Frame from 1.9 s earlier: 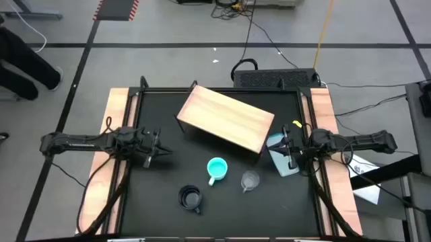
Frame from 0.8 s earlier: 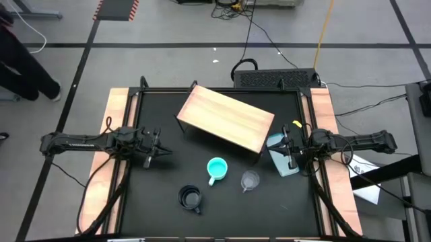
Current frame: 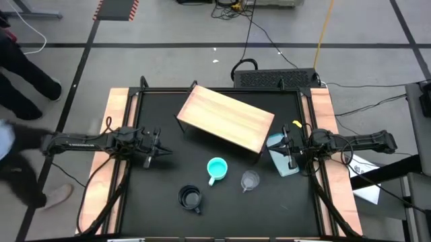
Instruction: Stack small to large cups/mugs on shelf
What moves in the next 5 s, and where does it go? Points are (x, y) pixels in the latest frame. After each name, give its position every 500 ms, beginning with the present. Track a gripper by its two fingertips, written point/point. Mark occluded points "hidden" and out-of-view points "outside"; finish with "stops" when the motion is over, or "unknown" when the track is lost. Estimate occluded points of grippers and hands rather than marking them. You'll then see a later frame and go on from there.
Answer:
right gripper: (267, 147)/(267, 149) (267, 147)/(267, 149) (267, 147)/(267, 149) (267, 147)/(267, 149) (267, 147)/(267, 149) (266, 147)/(266, 149) (266, 147)/(266, 149) (269, 149)/(269, 151) (272, 153)/(272, 156) (271, 156)/(272, 161) (261, 156)/(267, 168)

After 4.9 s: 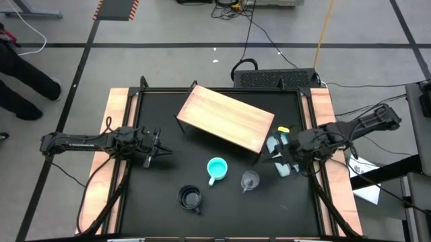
right gripper: (263, 153)/(268, 165) (253, 167)/(261, 181) (251, 175)/(261, 190) (249, 179)/(258, 195) (244, 179)/(248, 194) (242, 179)/(244, 194) (242, 179)/(243, 196) stops

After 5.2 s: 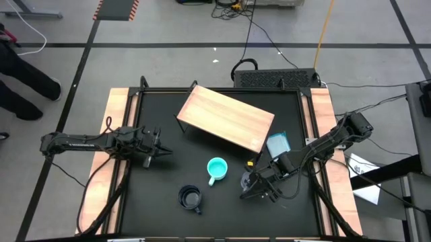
small clear plastic cup: (249, 181) (247, 181) (246, 179) (249, 178) (254, 177) (256, 175) (252, 169) (248, 163) (245, 154) (242, 144) (241, 134)
right gripper: (242, 182)/(240, 198) (242, 183)/(240, 197) (242, 182)/(240, 196) (244, 179)/(246, 192) (249, 175)/(255, 188) (251, 172)/(257, 185) (249, 164)/(253, 178) (246, 156)/(250, 170) (243, 148)/(247, 160) (240, 139)/(244, 150) (240, 128)/(243, 140)

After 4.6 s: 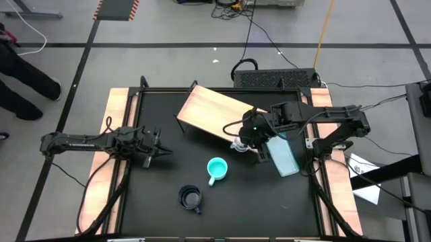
small clear plastic cup: (241, 143) (241, 132) (242, 123) (241, 120) (238, 119) stops
right gripper: (240, 137)/(243, 149) (241, 126)/(242, 138) (241, 117)/(242, 129) (242, 115)/(242, 127) (239, 113)/(239, 125) (237, 113)/(237, 125) (237, 112)/(237, 126) (236, 110)/(236, 126) (236, 108)/(236, 123) (239, 108)/(239, 122) (245, 111)/(243, 121)

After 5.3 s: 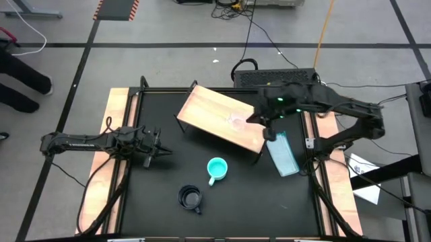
left gripper: (172, 151)/(172, 153) (172, 151)/(172, 153) (172, 151)/(172, 153) (172, 148)/(172, 150) (172, 144)/(172, 146) (171, 140)/(171, 142) (171, 136)/(171, 138) (171, 135)/(171, 137) (172, 135)/(172, 137) (173, 132)/(173, 134) (174, 127)/(174, 129)
right gripper: (248, 113)/(246, 121) (264, 134)/(263, 137) (268, 145)/(268, 147) (270, 154)/(270, 156) (270, 156)/(270, 158) stops

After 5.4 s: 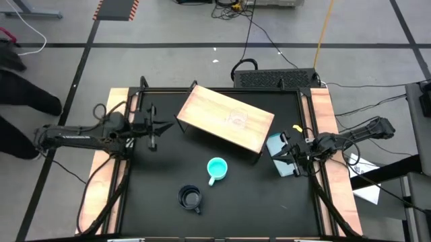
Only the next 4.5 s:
left gripper: (174, 122)/(174, 124) (196, 114)/(196, 116) (211, 112)/(211, 114) (221, 112)/(220, 114) (230, 112)/(230, 114) (235, 109)/(235, 111) (239, 111)/(239, 113) (246, 112)/(245, 114) (251, 109)/(250, 111) (251, 107)/(250, 109)

